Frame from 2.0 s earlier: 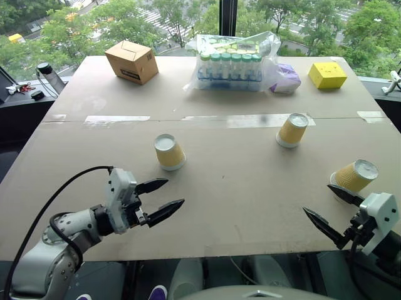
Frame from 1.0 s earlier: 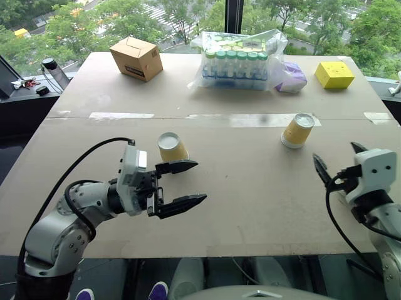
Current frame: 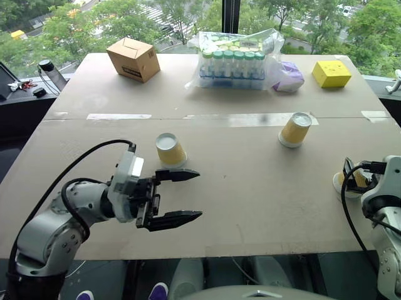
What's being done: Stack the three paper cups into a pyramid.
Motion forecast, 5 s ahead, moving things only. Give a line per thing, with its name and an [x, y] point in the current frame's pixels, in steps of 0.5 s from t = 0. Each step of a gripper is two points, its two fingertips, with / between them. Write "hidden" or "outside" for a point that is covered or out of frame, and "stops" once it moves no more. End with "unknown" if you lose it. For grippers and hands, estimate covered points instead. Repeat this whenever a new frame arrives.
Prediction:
yellow paper cup: [356, 178] [356, 178] [360, 179] [267, 158] [254, 161] [250, 161] [249, 154] stops
yellow paper cup: [171, 151] [170, 151] [170, 151] [172, 151] [170, 150] [170, 151] [170, 151] [170, 151] [170, 151] [172, 150] [199, 146]
left gripper: [200, 174]/[203, 213] [208, 169]/[212, 206] [207, 166]/[214, 202] [175, 157]/[187, 182] [164, 174]/[174, 202] [160, 169]/[172, 197] [158, 163]/[170, 190] [159, 153]/[173, 177] [160, 142]/[177, 161] [164, 137]/[177, 149] [191, 133]/[203, 146]
right gripper: [347, 157]/[370, 161] [350, 166]/[371, 164] [348, 172]/[370, 167] [257, 161]/[279, 145] [246, 164]/[263, 145] [242, 164]/[258, 146] [240, 159]/[256, 138] [245, 175]/[263, 146] [253, 192]/[270, 158] [259, 201]/[276, 166] [260, 203]/[278, 168]

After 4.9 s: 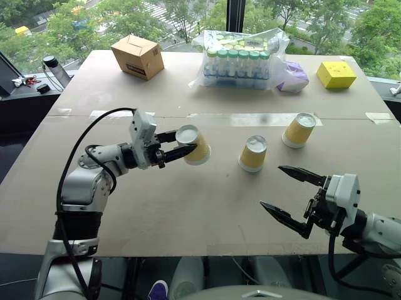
yellow paper cup: [193, 145] [221, 150] stops
yellow paper cup: [299, 131] [296, 130] [298, 131] [299, 131] [300, 131] [298, 131] [296, 130] [286, 123] [272, 114] [249, 118] [246, 124]
left gripper: [185, 132]/[198, 145] [215, 136]/[225, 152] [220, 135]/[230, 150] [221, 136]/[230, 152] [220, 136]/[231, 158] [207, 138]/[216, 164] [192, 141]/[197, 170] [182, 143]/[191, 171] [170, 146]/[184, 169] [162, 150]/[177, 172] [154, 148]/[169, 169]
right gripper: [260, 202]/[278, 167] [261, 206]/[282, 172] [279, 202]/[304, 170] [289, 201]/[313, 168] [290, 203]/[315, 170] [293, 170]/[318, 147] [296, 128]/[323, 117] [281, 118]/[304, 107] [265, 109]/[285, 95] [250, 118]/[269, 96] [262, 126]/[279, 100]

